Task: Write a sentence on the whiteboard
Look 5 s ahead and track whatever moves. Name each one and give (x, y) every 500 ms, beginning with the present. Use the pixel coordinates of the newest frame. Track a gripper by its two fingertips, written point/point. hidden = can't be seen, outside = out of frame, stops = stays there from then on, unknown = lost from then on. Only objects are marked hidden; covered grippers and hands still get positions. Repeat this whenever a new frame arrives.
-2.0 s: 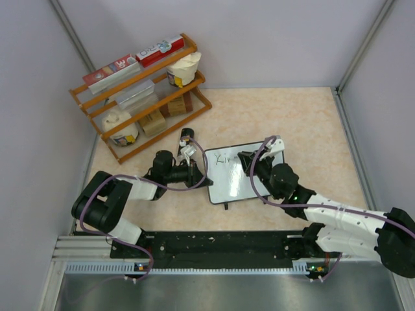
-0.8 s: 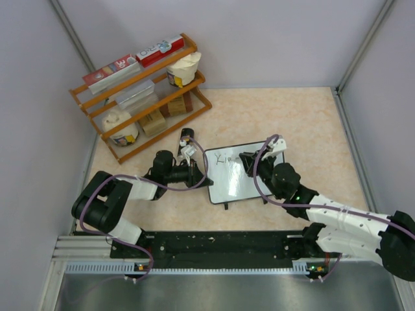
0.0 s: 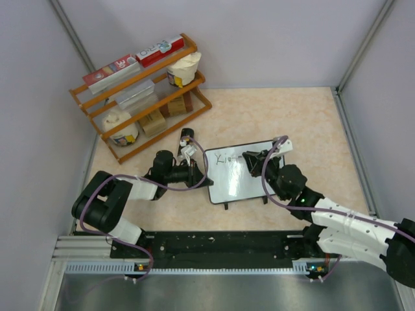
whiteboard marker: (252, 155) (252, 152) (251, 154) (251, 155) (253, 152) (254, 148) (254, 149) (254, 152) (257, 155) (259, 157) (255, 164)
robot's left gripper: (212, 182)/(213, 183) (212, 182)/(213, 183) (212, 182)/(213, 183) (212, 182)/(213, 183) (212, 182)/(213, 183) (213, 182)/(213, 183) (213, 182)/(214, 183) (213, 182)/(213, 183) (213, 182)/(213, 183) (205, 183)/(213, 189) (202, 165)/(213, 181)
robot's right gripper: (245, 152)/(247, 151) (246, 151)/(248, 150) (243, 152)/(245, 152) (245, 154)/(247, 153) (246, 152)/(248, 151) (248, 142)/(250, 142) (247, 145)/(249, 144) (247, 150)/(249, 149) (248, 153)/(250, 153) (252, 152)/(254, 152) (250, 158)/(252, 158)

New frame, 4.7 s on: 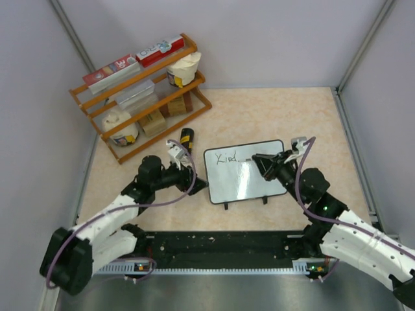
whiteboard marker: (259, 158) (250, 168) (253, 171) (255, 170) (256, 168) (256, 168) (256, 168) (256, 168) (256, 166) (257, 160) (258, 153)
robot's left gripper: (198, 175)/(208, 183) (222, 158)/(230, 178) (235, 173)/(238, 181) (242, 184)/(242, 184) (239, 184)/(239, 184) (238, 184)/(238, 184) (238, 184)/(238, 184) (238, 185)/(238, 185) (218, 167)/(228, 182) (198, 164)/(210, 167) (209, 163)/(215, 165)
robot's right gripper: (254, 155)/(256, 154) (245, 164)/(247, 163) (247, 168)/(248, 167) (244, 170)/(250, 165) (244, 174)/(246, 171) (244, 174)/(244, 174) (243, 175)/(246, 172) (244, 173)/(244, 172) (251, 166)/(252, 165) (253, 158)/(253, 158) (252, 152)/(253, 152)

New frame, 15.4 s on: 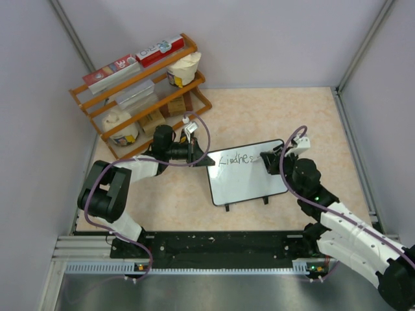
whiteboard marker: (268, 153) (272, 151) (273, 150) (271, 150) (271, 152) (271, 153) (274, 151) (276, 154) (274, 157) (275, 156) (282, 149)
robot's right gripper: (263, 152)/(264, 152) (265, 151)/(265, 151) (269, 150)/(270, 150) (266, 149)/(267, 149) (268, 151)/(268, 151) (267, 152)/(268, 151) (266, 151)/(267, 151) (272, 152)/(272, 151) (269, 156)/(269, 156) (268, 156)/(268, 156) (278, 148)/(279, 148)

